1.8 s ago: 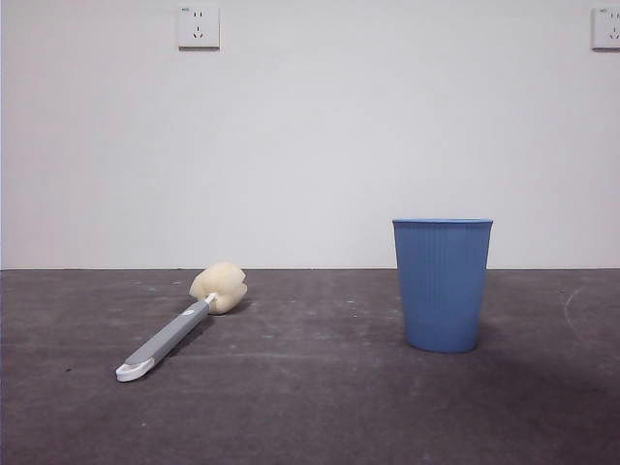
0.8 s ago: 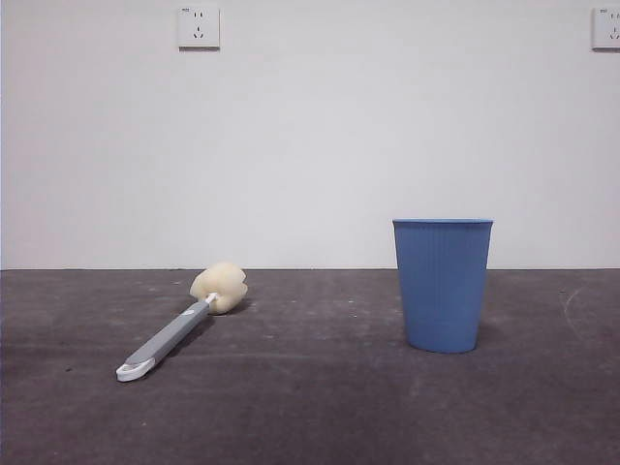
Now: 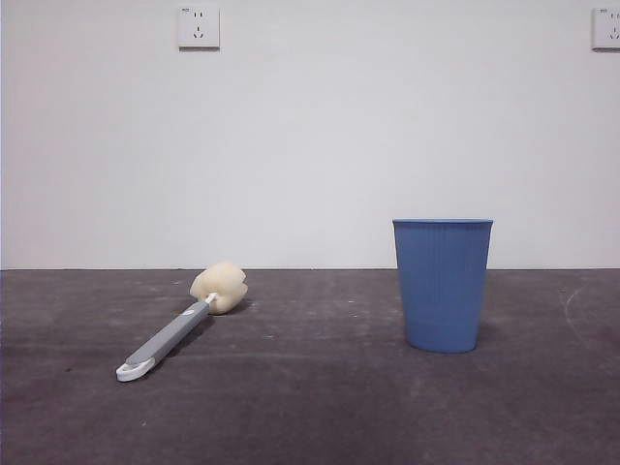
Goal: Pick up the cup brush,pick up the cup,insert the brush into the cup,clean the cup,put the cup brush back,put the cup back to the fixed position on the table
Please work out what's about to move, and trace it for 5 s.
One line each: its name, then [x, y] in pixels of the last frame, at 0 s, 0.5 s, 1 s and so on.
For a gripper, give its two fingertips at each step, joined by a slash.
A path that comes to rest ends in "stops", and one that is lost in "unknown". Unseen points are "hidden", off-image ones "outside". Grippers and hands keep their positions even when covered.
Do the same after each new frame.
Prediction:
cup brush with grey handle and cream sponge head: [188, 317] [188, 317] [188, 317] [188, 317] [188, 317] [190, 316] [199, 273] [186, 154] [130, 40] [112, 20] [116, 21]
left gripper: outside outside [90, 285]/[192, 284] [85, 341]/[190, 350] [100, 351]/[176, 361] [123, 354]/[160, 364] [137, 307]/[163, 316] [115, 182]/[139, 186] [36, 63]/[51, 64] [0, 39]/[4, 39] [0, 41]/[1, 41]
right gripper: outside outside outside outside outside outside outside outside [556, 80]/[616, 137] [500, 219]/[581, 271] [439, 285]/[511, 308]

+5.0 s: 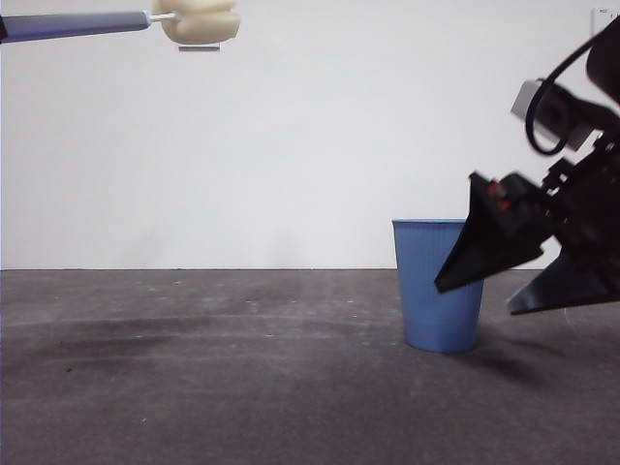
cup brush with grey handle and cream sponge head: [116, 21] [115, 25] [114, 26] [117, 40] [149, 83] [216, 129] [263, 166] [286, 191] [283, 203] [232, 193] [284, 204]
blue ribbed plastic cup: [442, 283] [442, 283] [441, 276] [444, 229] [517, 197] [535, 179] [517, 175] [465, 194] [440, 208] [441, 206] [435, 204]
left gripper: [0, 41]/[1, 41] [0, 43]/[0, 43] [0, 44]/[0, 44] outside outside outside [50, 177]/[64, 184] [97, 200]/[112, 208] [161, 215]/[177, 223] outside [110, 207]/[124, 214]
right gripper: [437, 288]/[509, 309] [410, 305]/[472, 316] [405, 298]/[454, 305] [410, 256]/[458, 264] [511, 242]/[541, 227] [563, 232]/[563, 209] [564, 229]/[543, 202] [511, 244]/[488, 208] [489, 253]/[464, 212] [488, 251]/[464, 211] [483, 252]/[459, 210]

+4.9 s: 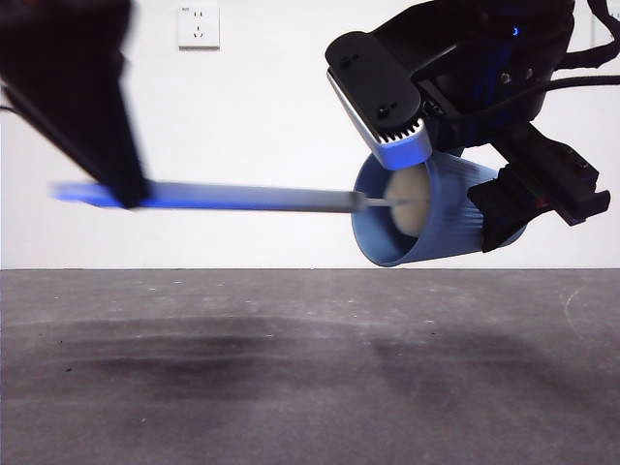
cup brush with grey handle and cream sponge head: [293, 199] [248, 223] [158, 116] [124, 55] [170, 213] [193, 288] [186, 323] stops
blue ribbed plastic cup: [436, 204] [431, 204] [433, 197] [424, 81] [451, 0] [451, 0] [450, 0] [451, 0] [445, 0] [434, 45] [433, 148]
left gripper: [122, 200]/[137, 206] [64, 235]/[78, 243] outside outside [97, 255]/[120, 253] [130, 334]/[158, 332] [125, 370]/[154, 370] [124, 371]/[175, 361] [114, 334]/[213, 302] [94, 184]/[186, 136] [48, 69]/[114, 14]
right gripper: [484, 251]/[460, 210] [479, 255]/[455, 211] [475, 250]/[455, 207] [412, 142]/[448, 120] outside outside outside outside outside [388, 126]/[459, 126] [391, 186]/[457, 181]

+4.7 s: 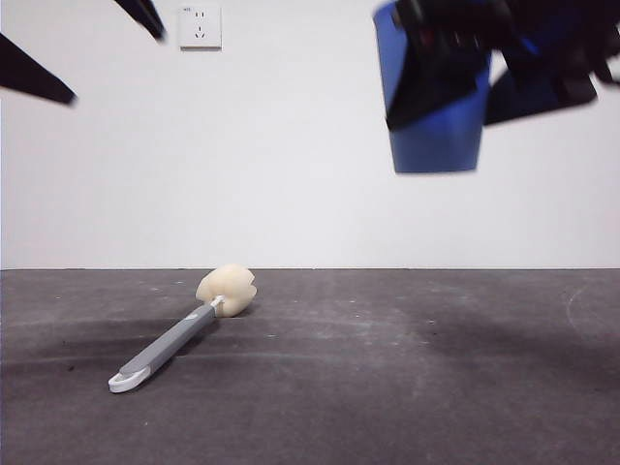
blue ribbed plastic cup: [433, 87] [434, 195] [439, 262] [441, 283] stops
left gripper: [75, 101]/[163, 39] [33, 54]/[85, 0] [29, 63]/[77, 0] [31, 61]/[77, 0] [31, 61]/[77, 0] [34, 63]/[77, 0] [39, 63]/[79, 5] [58, 41]/[94, 3] [64, 34]/[102, 0] outside outside
right gripper: [388, 126]/[459, 126] [394, 231]/[455, 223] [402, 289]/[453, 282] [407, 308]/[460, 305] [427, 301]/[505, 302] [503, 145]/[575, 144] outside outside outside outside outside

